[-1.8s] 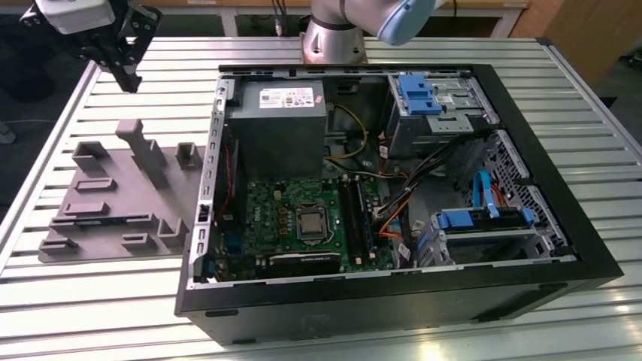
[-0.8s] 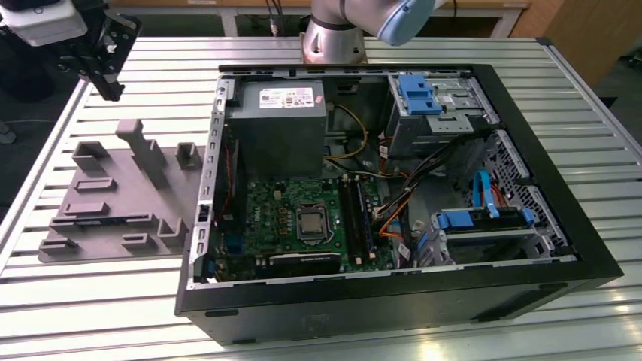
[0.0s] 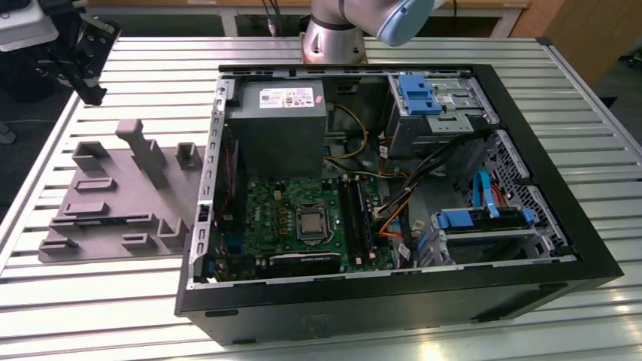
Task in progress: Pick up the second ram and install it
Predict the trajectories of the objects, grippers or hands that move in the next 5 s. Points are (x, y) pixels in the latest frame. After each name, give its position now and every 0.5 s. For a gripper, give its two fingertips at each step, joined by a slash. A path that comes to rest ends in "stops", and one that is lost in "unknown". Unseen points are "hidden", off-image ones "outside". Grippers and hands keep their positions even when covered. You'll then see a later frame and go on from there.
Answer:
gripper: (103, 118)/(102, 118) (91, 120)/(90, 120) (78, 121)/(78, 121) (72, 121)/(72, 121) stops

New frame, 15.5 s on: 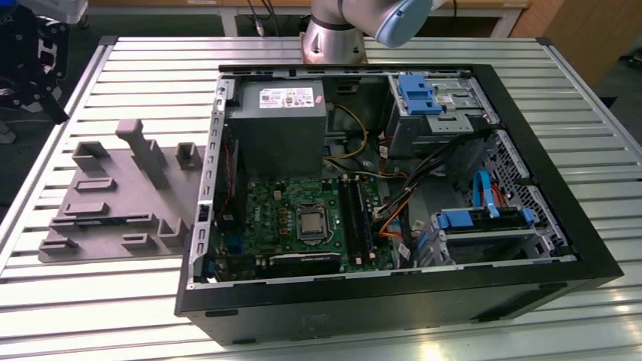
gripper: (66, 138)/(65, 139) (65, 139)/(65, 139) (66, 139)/(65, 140) (66, 140)/(66, 140) (66, 141)/(66, 141) (66, 141)/(66, 142) (70, 136)/(62, 147) (70, 136)/(62, 149) (70, 138)/(63, 151) (69, 141)/(61, 154) (65, 143)/(58, 156)

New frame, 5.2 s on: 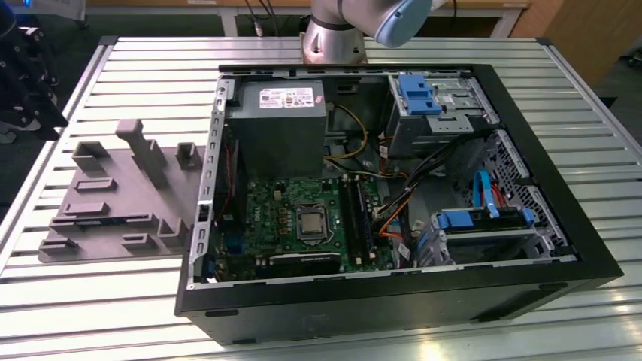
gripper: (65, 144)/(59, 157) (66, 145)/(60, 158) (66, 146)/(61, 158) (67, 146)/(61, 159) (69, 149)/(63, 161) (71, 151)/(65, 163) (72, 153)/(67, 166) stops

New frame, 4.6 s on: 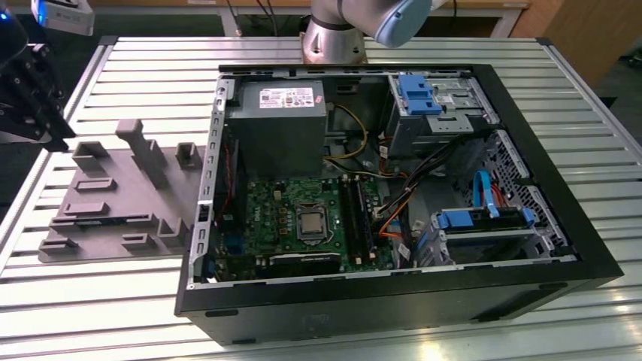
gripper: (73, 154)/(68, 167) (73, 157)/(68, 170) (74, 161)/(69, 174) (76, 165)/(72, 178) (76, 167)/(71, 180) (76, 167)/(71, 180) (76, 167)/(71, 180) (75, 168)/(71, 181) (75, 171)/(71, 184) stops

